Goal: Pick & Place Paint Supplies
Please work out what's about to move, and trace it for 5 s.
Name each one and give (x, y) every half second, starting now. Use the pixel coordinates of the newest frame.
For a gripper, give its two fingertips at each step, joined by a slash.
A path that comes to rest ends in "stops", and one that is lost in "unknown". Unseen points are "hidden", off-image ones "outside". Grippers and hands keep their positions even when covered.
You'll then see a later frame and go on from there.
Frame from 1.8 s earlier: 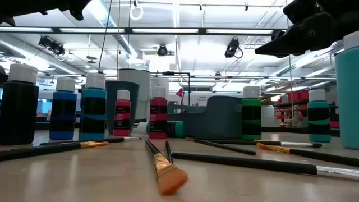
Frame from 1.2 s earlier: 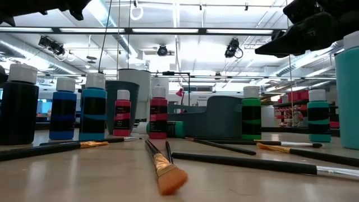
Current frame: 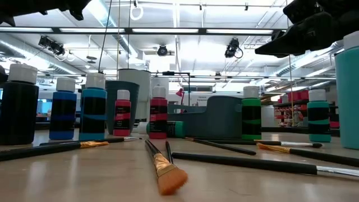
robot's right gripper: (258, 51)/(255, 52) (258, 51)/(255, 52) (258, 51)/(255, 52) (258, 51)/(255, 52) outside/(255, 4) outside outside outside/(313, 11) outside/(336, 28) outside/(345, 31) (330, 2)/(314, 8)

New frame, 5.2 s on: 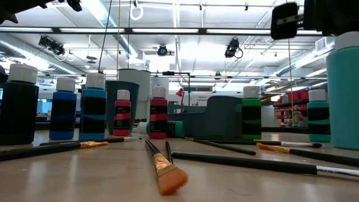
robot's right gripper: outside outside (348, 12)/(319, 22) (352, 19)/(322, 29) outside/(341, 14) outside/(334, 19) outside/(338, 27) outside/(333, 25) outside outside/(311, 2) outside/(284, 12)

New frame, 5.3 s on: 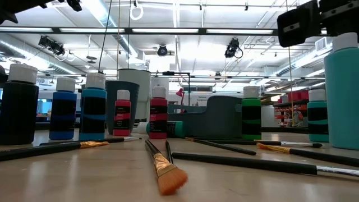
large turquoise paint bottle: (345, 94) (341, 84) (337, 74) (288, 36) (231, 25) (203, 69) (202, 98) (203, 105) stops
robot's left gripper: outside outside outside outside outside outside outside outside outside outside (121, 1)/outside
robot's right gripper: outside/(313, 6) (358, 26)/(319, 39) (346, 30)/(329, 36) outside outside (184, 51)/(187, 53) (182, 75)/(185, 76) (180, 67)/(184, 68) (194, 20)/(193, 26) outside outside

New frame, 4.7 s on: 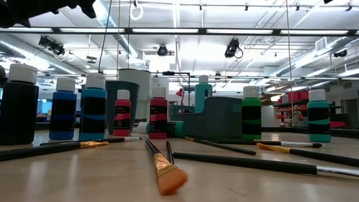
large purple paint bottle: hidden hidden hidden hidden hidden hidden (338, 28) (215, 28) (219, 79) (215, 104) (215, 104)
robot's left gripper: outside (125, 4)/outside outside outside outside outside outside outside (131, 5)/outside stops
robot's right gripper: outside outside outside outside outside outside outside (219, 0)/(220, 6) (212, 56)/(215, 59) (207, 82)/(211, 83) (206, 78)/(212, 79)

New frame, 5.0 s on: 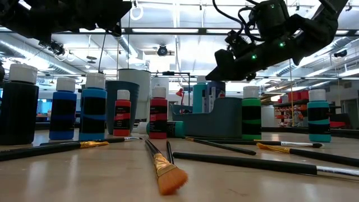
large yellow paint bottle: hidden hidden hidden hidden hidden hidden hidden (161, 33) (206, 37) (215, 36) (215, 33)
robot's left gripper: (131, 5)/outside (130, 4)/outside outside outside outside outside outside outside outside outside outside
robot's right gripper: (206, 78)/(212, 79) (207, 34)/(211, 39) outside/(212, 7) outside outside outside outside (212, 4)/(205, 22) (212, 8)/(206, 25) (212, 7)/(206, 22) (211, 6)/(210, 20)

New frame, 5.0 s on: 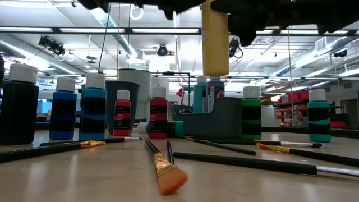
large yellow paint bottle: (215, 33) (227, 62) (235, 83) (236, 93) (238, 103) stops
robot's left gripper: outside outside outside outside outside outside (174, 7)/outside (175, 69)/(178, 64) (166, 88)/(168, 86) (165, 90)/(166, 86) (158, 95)/(159, 92)
robot's right gripper: (211, 6)/(210, 20) (220, 49)/(226, 55) (231, 64)/(237, 71) (234, 79)/(239, 85) (231, 86)/(238, 91) (231, 61)/(239, 66) outside/(254, 10) outside/(254, 5) outside/(252, 9) stops

